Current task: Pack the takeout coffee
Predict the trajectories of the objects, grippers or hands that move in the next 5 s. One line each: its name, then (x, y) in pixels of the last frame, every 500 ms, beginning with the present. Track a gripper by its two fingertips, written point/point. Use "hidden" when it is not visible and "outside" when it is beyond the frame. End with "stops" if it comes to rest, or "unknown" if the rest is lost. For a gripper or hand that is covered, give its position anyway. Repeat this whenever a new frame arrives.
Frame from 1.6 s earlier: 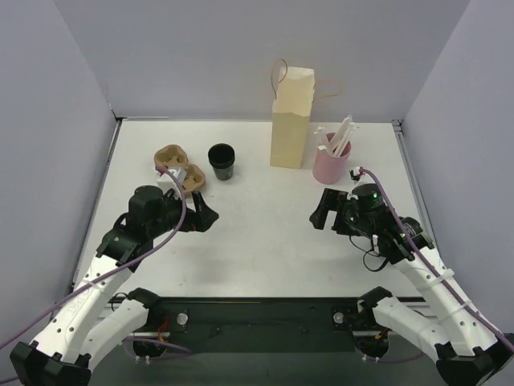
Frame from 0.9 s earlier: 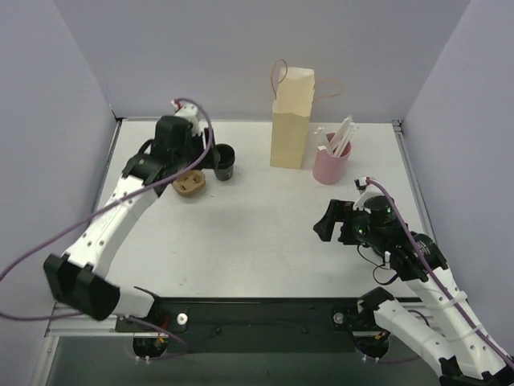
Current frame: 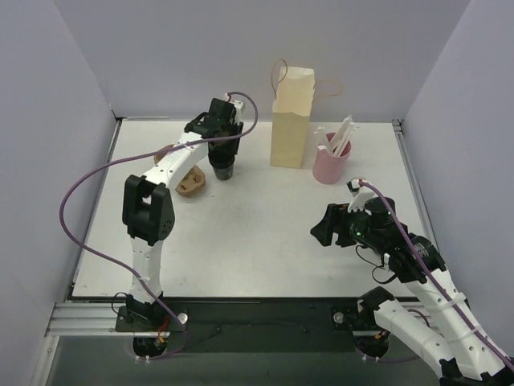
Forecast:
black coffee cup: (222, 160) (223, 161) (224, 162) (225, 162) (232, 175) (242, 191) (250, 226) (253, 232) stops
robot's left gripper: (228, 148)/(238, 150) (231, 152)/(235, 153) (233, 150)/(233, 150) (234, 153)/(234, 153) (234, 139)/(234, 139) (248, 185)/(248, 185) (256, 222)/(256, 222) (260, 229)/(270, 235) (249, 202)/(274, 220) (230, 211)/(252, 233) (230, 211)/(252, 233)
robot's right gripper: (313, 230)/(329, 228) (311, 232)/(327, 230) (311, 232)/(327, 230) (311, 232)/(327, 230) (312, 232)/(328, 230) (321, 237)/(337, 235) (327, 243)/(343, 243) (334, 242)/(351, 245) (362, 232)/(379, 239) (381, 229)/(391, 235) (382, 231)/(391, 238)

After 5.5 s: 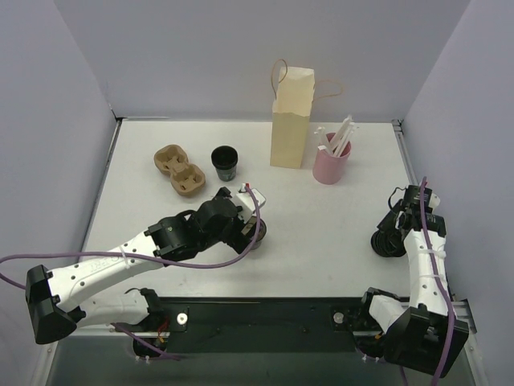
black cup lid: (388, 241) (388, 241) (388, 241) (364, 226) (339, 211) (301, 220) (294, 226) (296, 224) (297, 224) (297, 227) (278, 227)
robot's left gripper: (230, 211)/(252, 234) (231, 212)/(252, 234) (230, 211)/(252, 233) (227, 209)/(250, 231) (235, 219)/(256, 238) (242, 218)/(259, 237) (264, 229)/(275, 232) (277, 222)/(283, 222) (285, 228)/(289, 227) (290, 227)/(290, 227) (264, 224)/(264, 224)
robot's right gripper: (384, 231)/(390, 236) (383, 232)/(386, 234) (384, 232)/(386, 233) (388, 226)/(390, 227) (333, 207)/(335, 207) (297, 218)/(297, 218) (300, 231)/(300, 230) (302, 230)/(301, 229) (302, 230)/(301, 229) (302, 232)/(301, 231) (309, 237)/(314, 228)

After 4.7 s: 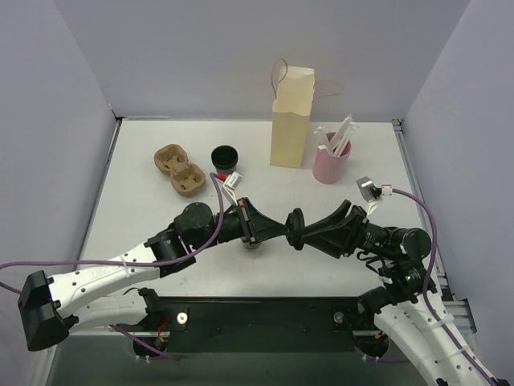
black cup lid: (296, 229) (261, 224) (249, 225) (250, 227) (250, 227) (250, 228) (250, 228) (250, 229) (249, 229) (253, 229) (255, 229)
robot's left gripper: (288, 228)/(288, 228) (238, 215)/(238, 215) (235, 226)/(235, 226) (237, 220)/(237, 220) (237, 220)/(237, 220) (240, 221)/(240, 221) (240, 222)/(240, 222) (238, 222)/(238, 222) (237, 224)/(237, 224) (240, 223)/(240, 223) (242, 224)/(244, 224)
robot's right gripper: (302, 235)/(300, 231) (313, 237)/(326, 230) (308, 230)/(326, 231) (299, 224)/(316, 226) (281, 220)/(297, 223) (269, 223)/(284, 226) (263, 224)/(277, 226) (262, 224)/(276, 226) (260, 224)/(274, 226) (259, 226)/(273, 228) (260, 226)/(270, 228)

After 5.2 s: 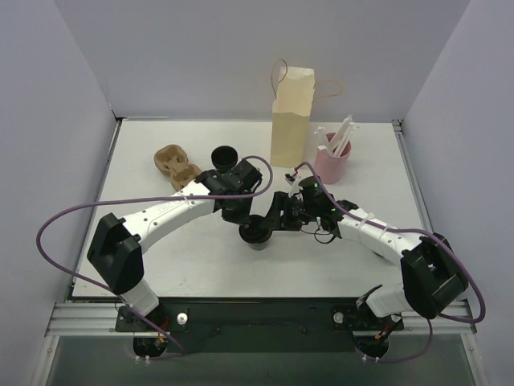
robot's left gripper: (242, 224)/(244, 224) (244, 223)/(245, 224) (246, 218)/(248, 218) (247, 222)/(248, 222) (247, 223)/(248, 223) (248, 224)/(250, 224) (242, 220)/(254, 223) (226, 224)/(241, 224) (234, 224)/(248, 223) (235, 210)/(249, 209) (238, 219)/(253, 219)
robot's right gripper: (260, 227)/(270, 228) (259, 227)/(271, 228) (260, 223)/(276, 225) (266, 221)/(282, 222) (264, 225)/(279, 226) (264, 226)/(275, 227) (266, 227)/(272, 228) (265, 227)/(269, 227) (266, 224)/(270, 225) (263, 225)/(267, 226) (261, 224)/(265, 225)

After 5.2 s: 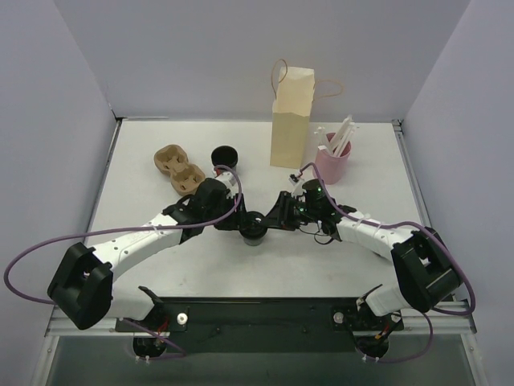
black coffee cup: (254, 229) (256, 229) (259, 229) (260, 229) (261, 229) (262, 230) (264, 231) stops
black cup lid: (253, 224) (256, 225) (259, 225) (260, 225) (261, 225) (262, 226) (264, 227) stops
robot's left gripper: (237, 223)/(252, 223) (242, 219)/(252, 220) (246, 218)/(255, 219) (248, 217)/(257, 218) (249, 218)/(258, 219) (248, 221)/(257, 220) (250, 223)/(259, 221) stops
robot's right gripper: (261, 224)/(265, 225) (263, 227)/(272, 230) (271, 215)/(282, 218) (267, 220)/(275, 223) (268, 224)/(272, 225) (268, 222)/(272, 222) (269, 212)/(281, 216) (271, 221)/(284, 226) (272, 223)/(279, 226) (273, 224)/(277, 225) (274, 219)/(279, 222)

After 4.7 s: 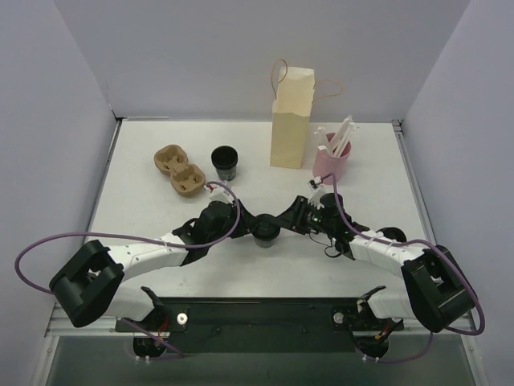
robot's right gripper: (273, 222)/(276, 223) (274, 214)/(284, 218) (274, 223)/(287, 229) (275, 226)/(283, 229) (276, 226)/(280, 228) (275, 223)/(279, 225) (273, 221)/(277, 222) (276, 221)/(286, 224) (274, 226)/(285, 229) stops

